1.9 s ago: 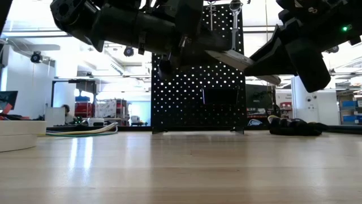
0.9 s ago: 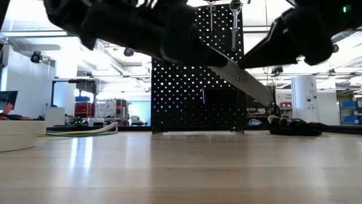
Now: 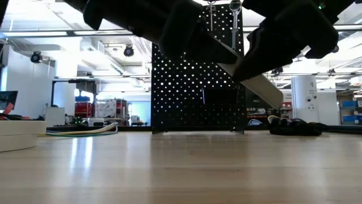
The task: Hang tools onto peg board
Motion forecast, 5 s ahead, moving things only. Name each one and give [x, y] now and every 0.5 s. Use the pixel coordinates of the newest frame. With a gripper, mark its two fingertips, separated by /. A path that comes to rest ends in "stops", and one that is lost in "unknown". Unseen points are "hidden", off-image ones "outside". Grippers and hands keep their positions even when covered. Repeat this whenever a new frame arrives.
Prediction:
gray utility knife: [244, 72] [244, 70] [241, 47] [238, 24] [236, 3] [233, 13] [228, 26] [227, 32] [227, 33] [226, 35] [228, 32]
robot's left gripper: [231, 55]/[233, 55] [226, 52]/[232, 51] [216, 38]/[221, 32] [226, 24]/[231, 16] [239, 10]/[245, 2] [238, 26]/[241, 24] [227, 63]/[229, 64] [226, 64]/[229, 64] [226, 64]/[229, 65] [224, 67]/[230, 67] [228, 63]/[230, 63]
robot's right gripper: [235, 80]/[234, 80] [235, 77]/[234, 76] [226, 23]/[226, 24] outside outside outside outside/[227, 9] outside/[231, 4] outside outside/[231, 1] outside/[228, 6]

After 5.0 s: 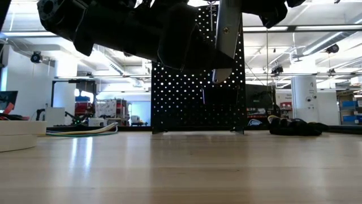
gray utility knife: [228, 32] [228, 30] [227, 33] [226, 34] [212, 47] [214, 62] [220, 74] [215, 80] [210, 80] [210, 82] [209, 83]
robot's left gripper: [228, 63]/[231, 63] [232, 61]/[234, 61] [212, 80]/[221, 82] [196, 94]/[204, 96] [169, 87]/[174, 84] [165, 89]/[169, 86] [166, 88]/[170, 84] [167, 86]/[172, 82] [169, 84]/[173, 81] [169, 80]/[174, 76] [170, 80]/[174, 76]
robot's right gripper: outside/[228, 6] outside/[230, 1] [229, 7]/[228, 8] [226, 17]/[226, 16] [210, 25]/[211, 24] [214, 46]/[215, 45] [225, 69]/[226, 68] [215, 70]/[216, 68] [214, 74]/[214, 71] [207, 66]/[209, 61] [211, 46]/[213, 45]

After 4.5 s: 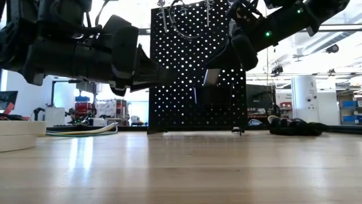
gray utility knife: [210, 82] [209, 83] [208, 83] [206, 84] [206, 84] [207, 85] [208, 85] [205, 85] [200, 87] [189, 90] [193, 89]
robot's left gripper: [169, 80]/[174, 76] [170, 80]/[174, 76] [170, 80]/[174, 76] [169, 80]/[174, 76] [165, 81]/[170, 78] [147, 77]/[150, 73] [142, 75]/[145, 71] [142, 76]/[145, 72] [141, 78]/[144, 74] [139, 84]/[143, 81] [139, 84]/[143, 81]
robot's right gripper: [207, 66]/[209, 61] [211, 46]/[213, 45] [234, 68]/[234, 68] [215, 70]/[215, 70] [225, 68]/[225, 68] [254, 64]/[255, 64] [251, 64]/[257, 65] [243, 65]/[246, 69] [229, 79]/[231, 80] [224, 80]/[225, 81] [231, 81]/[231, 82]

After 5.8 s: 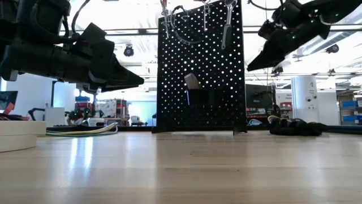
robot's left gripper: [138, 84]/[143, 82] [139, 85]/[143, 82] [138, 85]/[143, 83] [139, 87]/[145, 85] [141, 88]/[146, 86] [139, 93]/[145, 92] [139, 93]/[145, 92] [139, 95]/[144, 93] [142, 91]/[148, 88] [148, 88]/[154, 87] [149, 92]/[154, 92]
robot's right gripper: [249, 67]/[248, 70] [254, 86]/[258, 89] [245, 121]/[248, 124] [236, 113]/[242, 117] [234, 123]/[238, 126] [234, 129]/[238, 131] [244, 131]/[245, 131] [266, 113]/[267, 113] [271, 97]/[272, 97] [253, 76]/[253, 76] [225, 65]/[225, 66]

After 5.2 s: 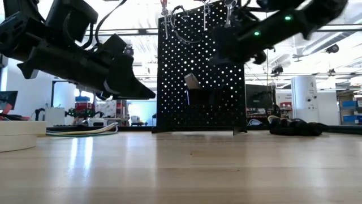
gray utility knife: [196, 89] [196, 89] [196, 89] [196, 89] [196, 89] [196, 89] [201, 90] [207, 92] stops
black pegboard: [201, 70] [201, 70] [201, 70] [201, 70] [201, 70] [201, 70] [201, 70] [198, 73] [195, 74] [192, 74] [192, 74]
robot's left gripper: [149, 96]/[154, 95] [145, 106]/[149, 106] [139, 115]/[143, 116] [138, 116]/[142, 117] [138, 116]/[142, 116] [140, 114]/[144, 114] [140, 115]/[144, 115] [141, 113]/[145, 113] [141, 113]/[145, 113] [139, 115]/[144, 115] [151, 102]/[157, 101]
robot's right gripper: [213, 63]/[214, 63] [207, 66]/[214, 67] [221, 59]/[228, 59] [250, 72]/[254, 72] [249, 96]/[249, 96] [246, 117]/[246, 117] [245, 119]/[245, 119] [240, 113]/[240, 113] [236, 113]/[236, 113] [237, 111]/[237, 111] [246, 70]/[246, 70]

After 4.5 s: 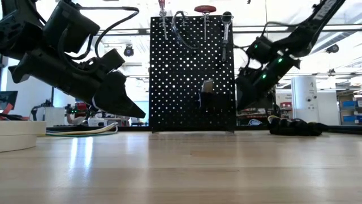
robot's left gripper: [139, 115]/[144, 115] [151, 102]/[157, 101] [168, 36]/[172, 30] [118, 32]/[117, 22] [110, 29]/[110, 27] [110, 35]/[110, 35] [104, 44]/[104, 44] [105, 52]/[105, 52] [105, 48]/[105, 48] [99, 47]/[99, 47] [93, 47]/[93, 47]
robot's right gripper: [237, 111]/[237, 111] [246, 70]/[246, 70] [254, 0]/[254, 0] outside outside [286, 19]/[286, 19] [277, 37]/[277, 37] [276, 44]/[276, 44] [277, 40]/[277, 40] [281, 37]/[281, 37] [278, 40]/[278, 40]

